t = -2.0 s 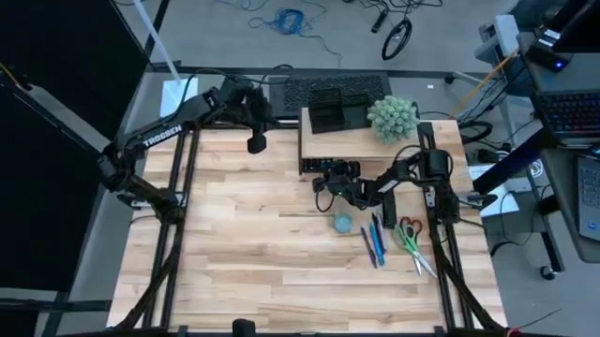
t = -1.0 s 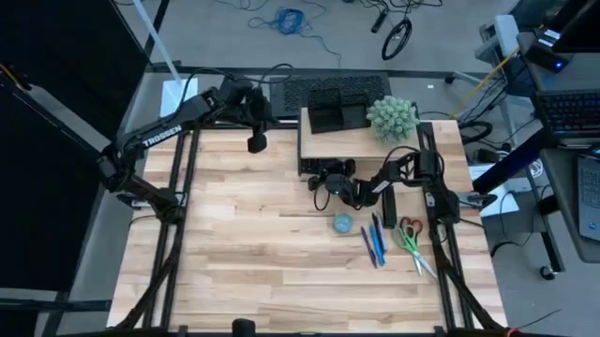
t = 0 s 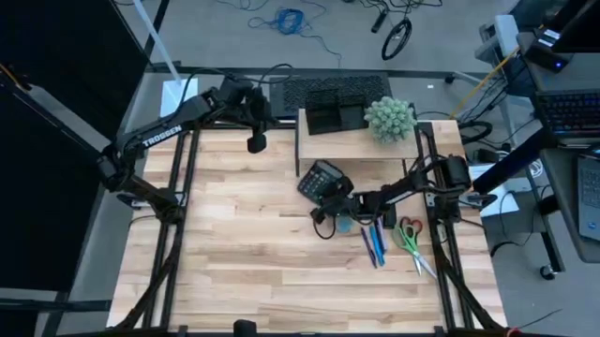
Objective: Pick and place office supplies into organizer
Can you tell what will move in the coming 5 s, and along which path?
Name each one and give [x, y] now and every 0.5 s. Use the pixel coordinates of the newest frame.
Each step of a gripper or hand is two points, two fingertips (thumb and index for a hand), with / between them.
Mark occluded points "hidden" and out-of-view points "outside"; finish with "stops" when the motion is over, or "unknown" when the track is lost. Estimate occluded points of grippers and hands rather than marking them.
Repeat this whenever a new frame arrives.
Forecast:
black calculator: [321, 183] [301, 214] [301, 214] [300, 214] [294, 215] [288, 216] stops
left gripper: [278, 125]/[278, 122] [279, 130]/[279, 126] [273, 147]/[274, 143] [267, 166]/[268, 162] [262, 178]/[263, 174] [261, 179]/[262, 175] [263, 171]/[264, 168] [266, 146]/[266, 143] [268, 132]/[268, 129] [271, 132]/[271, 124] [271, 132]/[270, 122]
right gripper: [320, 192]/[324, 188] [307, 226]/[309, 220] [325, 217]/[326, 204] [318, 220]/[317, 209] [310, 223]/[309, 212] [305, 219]/[305, 209] [307, 204]/[307, 195] [333, 143]/[333, 134] [365, 109]/[366, 99] [371, 106]/[372, 96] [339, 109]/[341, 97]

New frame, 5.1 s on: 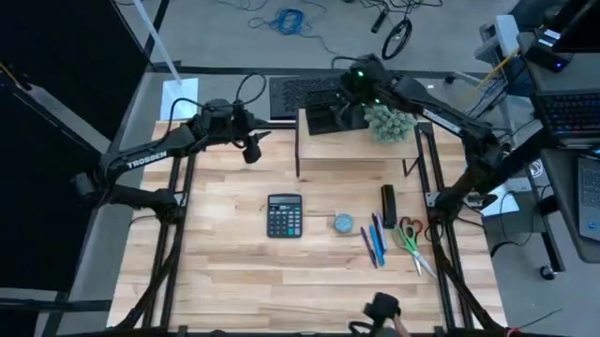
black mesh desk organizer: [337, 112] [337, 112] [338, 112] [333, 109] [327, 106] [322, 103] [320, 127] [319, 151] [325, 196] [331, 226] [332, 227]
round blue container: [343, 223] [343, 223] [343, 223] [343, 223] [343, 223] [343, 223] [343, 223] [343, 223] [347, 230] [354, 236] [358, 239]
left gripper: [271, 132]/[269, 122] [270, 131]/[267, 120] [270, 131]/[267, 120] [270, 131]/[267, 120] [270, 131]/[267, 120] [270, 131]/[267, 120] [265, 131]/[262, 119] [261, 130]/[258, 119] stops
right gripper: [331, 110]/[333, 97] [327, 113]/[329, 100] [329, 110]/[331, 105] [326, 107]/[328, 102] [322, 102]/[324, 98] [319, 98]/[321, 95] [316, 119]/[318, 116] [313, 140]/[316, 138] [323, 176]/[327, 175] [329, 198]/[336, 198] [329, 206]/[337, 207]
human hand: [390, 333]/[395, 316] [381, 330]/[376, 306] [377, 330]/[371, 312] [373, 332]/[370, 317] [369, 334]/[369, 323] [365, 335]/[367, 330] outside outside outside outside outside

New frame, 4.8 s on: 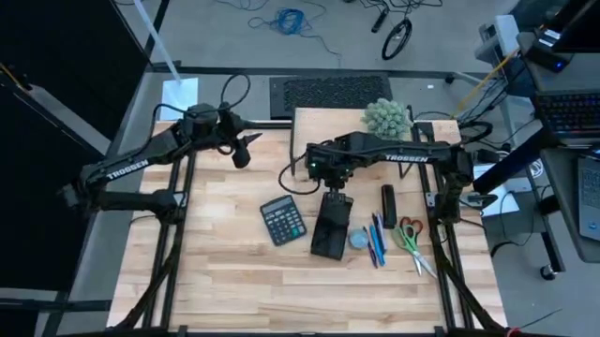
black mesh desk organizer: [332, 227] [332, 227] [332, 227] [332, 222] [336, 215] [338, 203] stops
left gripper: [262, 134]/[258, 123] [262, 134]/[258, 124] [262, 134]/[258, 124] [263, 135]/[258, 124] [263, 136]/[258, 124] [263, 136]/[258, 124] [263, 137]/[258, 124] [264, 137]/[258, 124] [266, 139]/[262, 128] [270, 143]/[266, 133] [272, 148]/[270, 139]
right gripper: [330, 198]/[337, 198] [328, 218]/[337, 219] [325, 227]/[335, 229] [324, 224]/[332, 226] [325, 214]/[330, 216] [324, 204]/[326, 200] [322, 204]/[323, 199] [315, 203]/[316, 193] [312, 202]/[313, 190] stops

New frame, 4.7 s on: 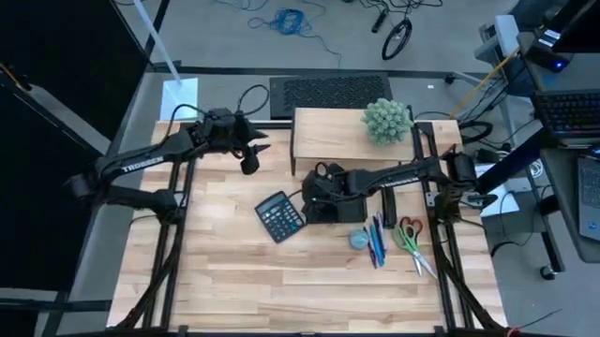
left gripper: [271, 145]/[268, 136] [273, 150]/[271, 141] [276, 155]/[274, 146] [278, 160]/[277, 151] [278, 160]/[277, 151] [278, 160]/[277, 151] [279, 160]/[278, 151] [279, 160]/[278, 151] [279, 159]/[278, 151] [283, 153]/[282, 144] [287, 147]/[285, 137]
right gripper: [310, 202]/[312, 191] [310, 203]/[312, 191] [310, 203]/[312, 192] [309, 203]/[311, 192] [330, 210]/[331, 199] [350, 217]/[351, 206] [367, 224]/[367, 213] [370, 227]/[372, 218] [372, 231]/[376, 223] [371, 208]/[373, 198] [369, 185]/[370, 172]

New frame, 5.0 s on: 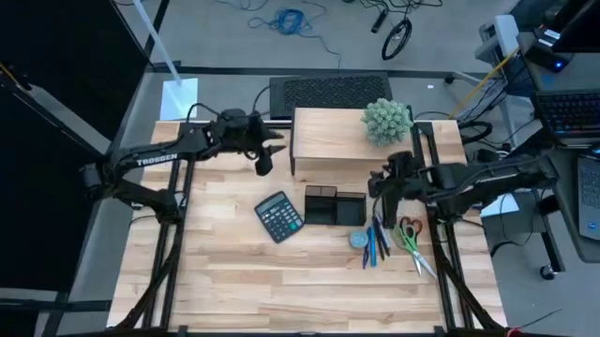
green potted succulent: [386, 122] [386, 122] [386, 122] [386, 122] [383, 122] [377, 123] [374, 124] [374, 124] [372, 122] [369, 122] [365, 122]
left gripper: [287, 147]/[285, 137] [309, 142]/[309, 128] [332, 136]/[333, 119] [350, 132]/[352, 112] [350, 132]/[352, 112] [350, 132]/[352, 112] [350, 132]/[352, 112] [352, 136]/[355, 116] [356, 136]/[359, 116] stops
right gripper: [369, 185]/[370, 172] [376, 171]/[382, 158] [383, 156]/[394, 143] [388, 143]/[402, 130] [381, 143]/[395, 128] [372, 151]/[385, 136] [378, 145]/[391, 130] [379, 141]/[393, 126] [376, 141]/[388, 124] [372, 142]/[383, 123] [369, 141]/[381, 122]

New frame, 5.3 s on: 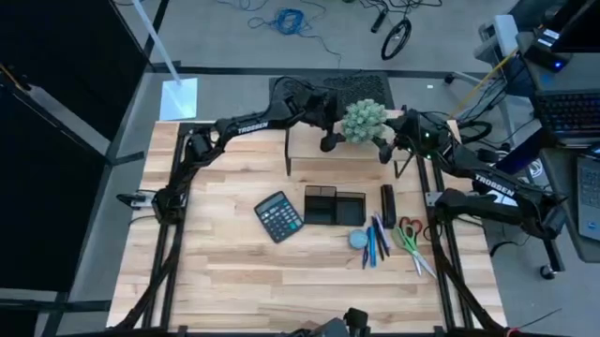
green potted succulent: [364, 123] [366, 127] [365, 130] [363, 132] [360, 137] [353, 146] [343, 153] [332, 163] [318, 174] [297, 178] [278, 184]
left gripper: [357, 137]/[360, 117] [357, 136]/[361, 116] [356, 139]/[360, 120] [354, 144]/[360, 124] [351, 149]/[358, 130] [344, 159]/[354, 142] [335, 166]/[346, 148] [324, 176]/[336, 159] [309, 185]/[322, 169] [289, 191]/[301, 175] [271, 198]/[282, 182]
right gripper: [369, 139]/[381, 121] [369, 143]/[381, 125] [368, 146]/[379, 128] [367, 149]/[377, 130] [365, 153]/[374, 134] [358, 163]/[365, 143] [348, 167]/[354, 148] [337, 175]/[343, 157] [322, 185]/[326, 168] [301, 189]/[305, 172] [283, 194]/[285, 177]

